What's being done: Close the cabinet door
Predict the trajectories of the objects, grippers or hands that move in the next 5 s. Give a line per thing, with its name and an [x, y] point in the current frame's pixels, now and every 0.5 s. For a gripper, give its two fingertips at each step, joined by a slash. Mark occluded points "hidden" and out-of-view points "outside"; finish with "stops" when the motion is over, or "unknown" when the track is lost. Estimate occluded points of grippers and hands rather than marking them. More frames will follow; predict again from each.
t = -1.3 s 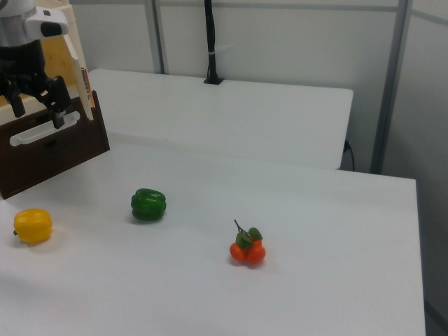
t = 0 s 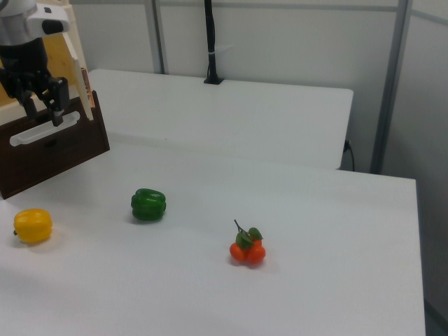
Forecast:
cream cabinet door: [79, 74] [79, 74] [79, 74] [79, 74] [75, 74] [56, 75] [45, 74] [40, 71] [35, 68] stops
gripper: [59, 124]/[34, 117] [51, 114]/[51, 114] [89, 89]/[88, 89] [121, 86]/[121, 86] [118, 89]/[118, 89] [107, 93]/[106, 93] [83, 95]/[83, 95] [43, 92]/[42, 92] [19, 86]/[18, 86] [13, 91]/[12, 91] [13, 92]/[13, 91]

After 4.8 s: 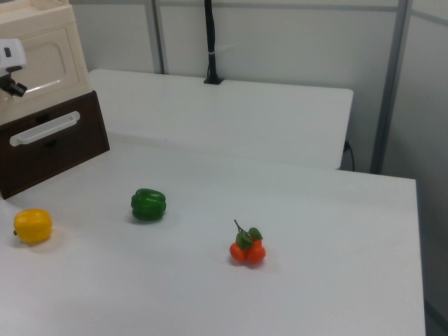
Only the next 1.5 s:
gripper: [13, 92]/[13, 92] [23, 94]/[22, 94] [44, 121]/[31, 115] [21, 139]/outside

